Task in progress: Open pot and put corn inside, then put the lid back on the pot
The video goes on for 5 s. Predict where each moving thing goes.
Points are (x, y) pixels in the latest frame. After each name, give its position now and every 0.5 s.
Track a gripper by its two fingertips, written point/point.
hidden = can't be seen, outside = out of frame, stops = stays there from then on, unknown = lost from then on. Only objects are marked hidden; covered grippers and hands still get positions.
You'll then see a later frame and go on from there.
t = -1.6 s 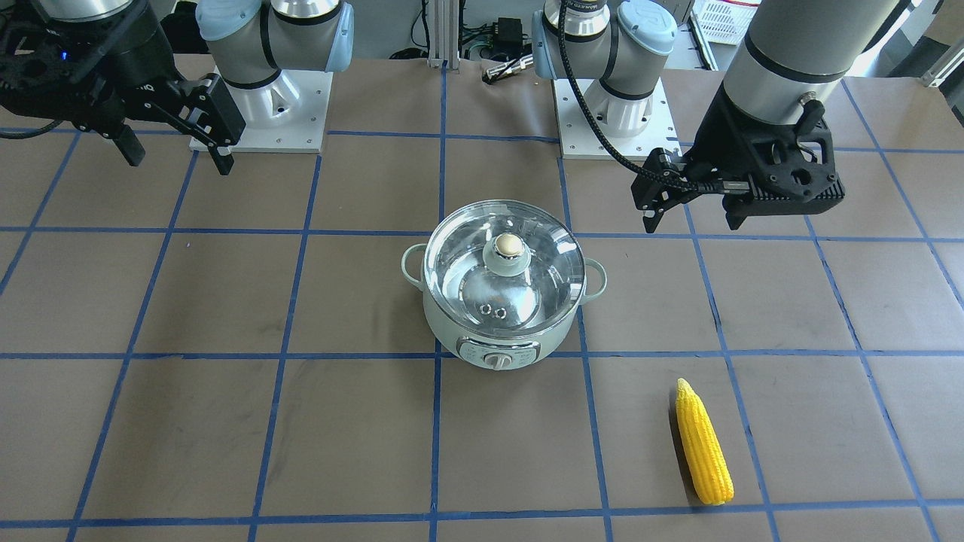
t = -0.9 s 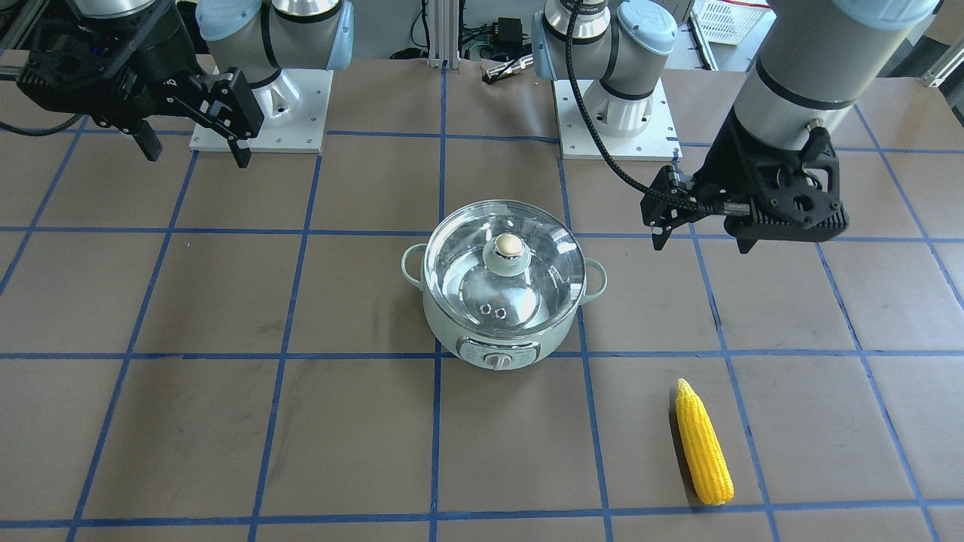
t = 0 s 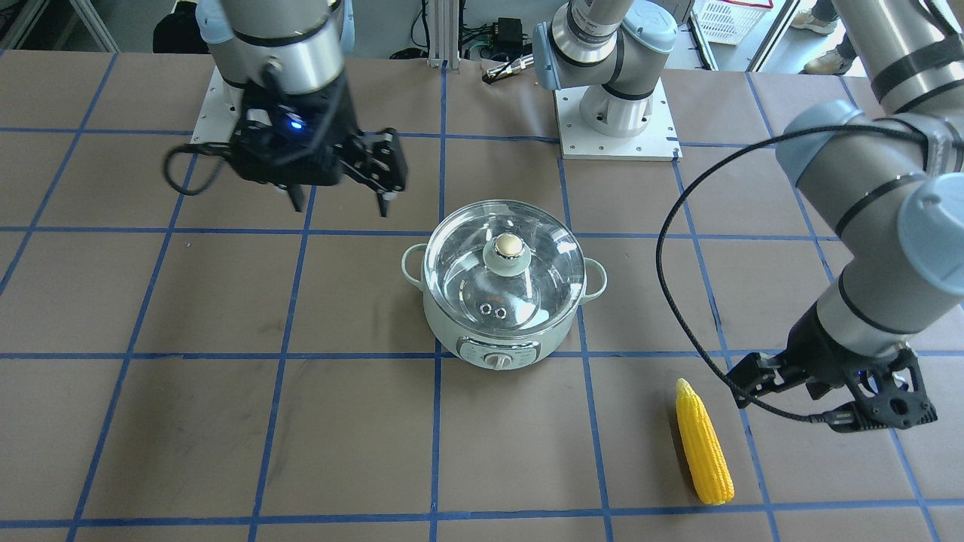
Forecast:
glass pot lid with knob: (505, 265) (505, 265) (505, 265) (503, 265) (488, 265) (473, 265) (437, 255) (285, 183) (256, 161) (241, 148) (241, 148)
yellow corn cob: (703, 443) (703, 443) (703, 443) (704, 442) (712, 437) (719, 431) (716, 417) (648, 354) (564, 317) (497, 290) (497, 289)
robot's left gripper: (805, 396)/(739, 405) (766, 448)/(711, 463) (755, 456)/(702, 470) (740, 462)/(687, 471) (731, 468)/(681, 476) (721, 474)/(695, 480) (741, 457)/(714, 462) (680, 393)/(655, 397) (530, 338)/(504, 337) (508, 311)/(484, 309) (510, 300)/(487, 298)
robot's right gripper: (403, 223)/(326, 217) (523, 261)/(457, 253) (544, 270)/(485, 263) (531, 265)/(489, 260) (528, 260)/(492, 255) (522, 260)/(490, 255) (467, 243)/(431, 239) (304, 167)/(261, 165) (254, 133)/(211, 131) stops

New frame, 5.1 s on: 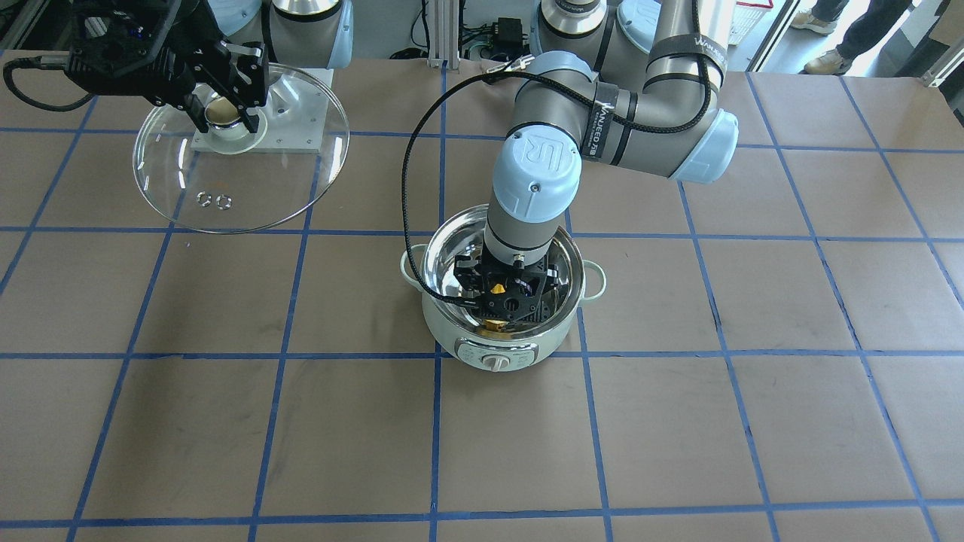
glass pot lid with knob: (241, 148) (242, 147) (242, 146) (263, 155) (329, 186) (396, 216) (466, 248) (506, 267) stops
robot's left gripper: (510, 299)/(487, 297) (529, 295)/(481, 291) (550, 286)/(489, 283) (629, 287)/(559, 284) (745, 250)/(671, 256) (769, 226)/(691, 235) (764, 215)/(686, 223) (745, 214)/(667, 218) stops
robot's right gripper: (252, 129)/(209, 128) (253, 129)/(209, 128) (253, 129)/(210, 128) (254, 129)/(210, 128) (289, 148)/(247, 145) (469, 222)/(432, 217) (520, 250)/(486, 245) (522, 253)/(490, 248) (520, 255)/(487, 249) (522, 261)/(490, 255) (521, 264)/(489, 258)

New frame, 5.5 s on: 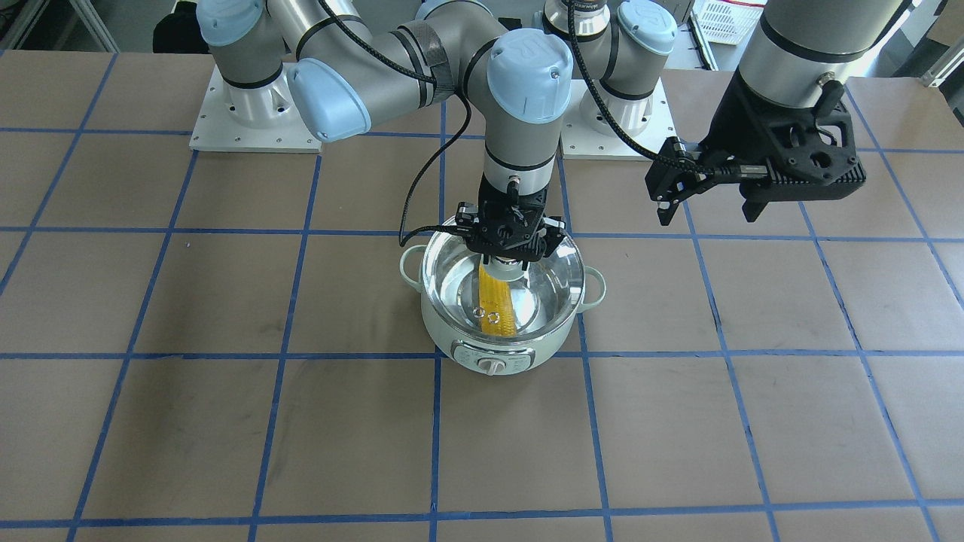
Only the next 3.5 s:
robot's left gripper: (743, 216)/(665, 220) (743, 217)/(665, 221) (742, 218)/(665, 222) (742, 219)/(665, 223) (741, 219)/(664, 223) (742, 219)/(664, 223) (735, 209)/(656, 211) (725, 208)/(645, 207)
robot's right gripper: (522, 268)/(489, 262) (528, 268)/(484, 261) (487, 235)/(418, 228) (341, 158)/(261, 149) (311, 144)/(229, 138) (300, 147)/(215, 143) stops

